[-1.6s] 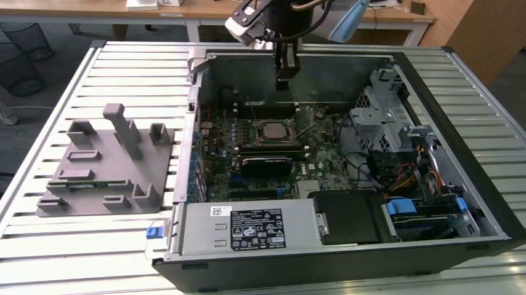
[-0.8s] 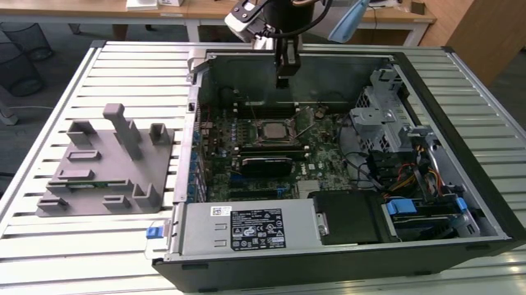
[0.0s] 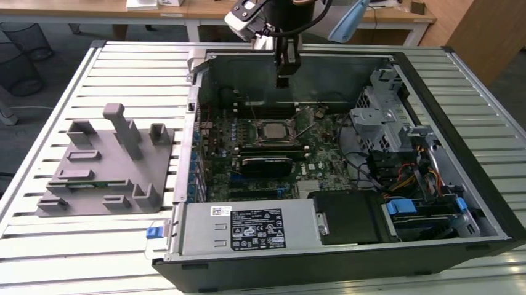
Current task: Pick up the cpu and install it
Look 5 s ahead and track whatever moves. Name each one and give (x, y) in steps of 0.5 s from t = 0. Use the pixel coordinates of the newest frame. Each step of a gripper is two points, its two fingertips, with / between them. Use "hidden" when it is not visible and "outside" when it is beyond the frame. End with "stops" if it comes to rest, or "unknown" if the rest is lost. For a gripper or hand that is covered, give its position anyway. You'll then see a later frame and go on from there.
gripper: (281, 96)/(281, 95) (281, 96)/(281, 95) (281, 96)/(281, 96) (281, 97)/(281, 97) (282, 97)/(282, 97) (284, 98)/(283, 98) (283, 102)/(283, 101) (286, 103)/(286, 103) (288, 104)/(288, 104) (287, 106)/(287, 106) (287, 108)/(287, 108)

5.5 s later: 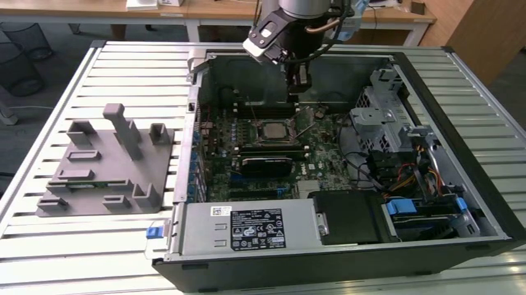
gripper: (291, 110)/(291, 110) (292, 111)/(292, 111) (295, 112)/(295, 111) (295, 114)/(295, 114) (299, 114)/(299, 114) (303, 115)/(303, 115) (305, 117)/(305, 116) (306, 118)/(306, 118) (309, 118)/(309, 118) stops

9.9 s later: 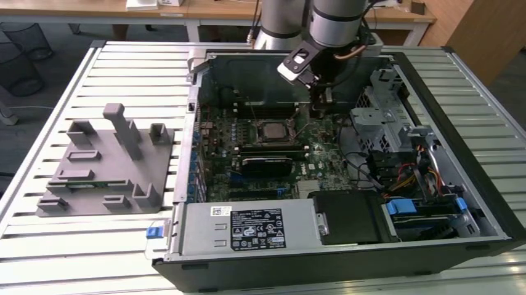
metal CPU socket lever: (302, 129) (300, 129) (295, 126) (291, 124) (289, 125) (286, 126) (284, 126) (282, 128) (281, 129) stops
gripper: (313, 122)/(313, 122) (311, 123)/(311, 122) (308, 123)/(308, 123) (303, 123)/(303, 123) (298, 124)/(298, 124) (294, 125)/(294, 125) (289, 126)/(289, 126) (283, 128)/(283, 127) (280, 128)/(280, 128) (280, 128)/(280, 128) (274, 130)/(274, 129)

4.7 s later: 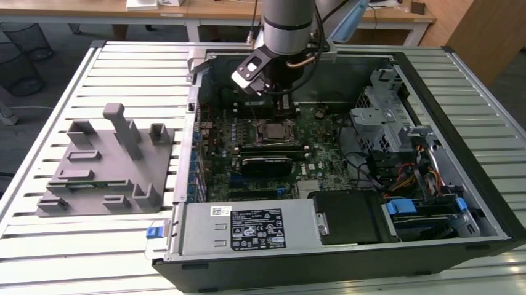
metal CPU socket lever: (280, 129) (278, 131) (276, 133) (275, 134) stops
gripper: (278, 129)/(278, 128) (272, 130)/(272, 130) (269, 132)/(269, 131) stops

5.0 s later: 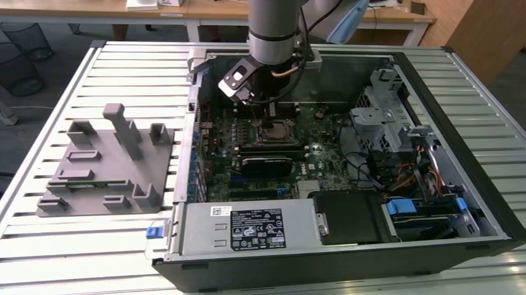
gripper: (267, 135)/(267, 134) (268, 135)/(268, 135) (272, 135)/(272, 135) (274, 135)/(274, 135) (275, 135)/(275, 135) (276, 135)/(276, 135) (276, 133)/(276, 132) (276, 130)/(276, 130) (277, 127)/(277, 127) (277, 124)/(277, 123) (277, 120)/(277, 120)

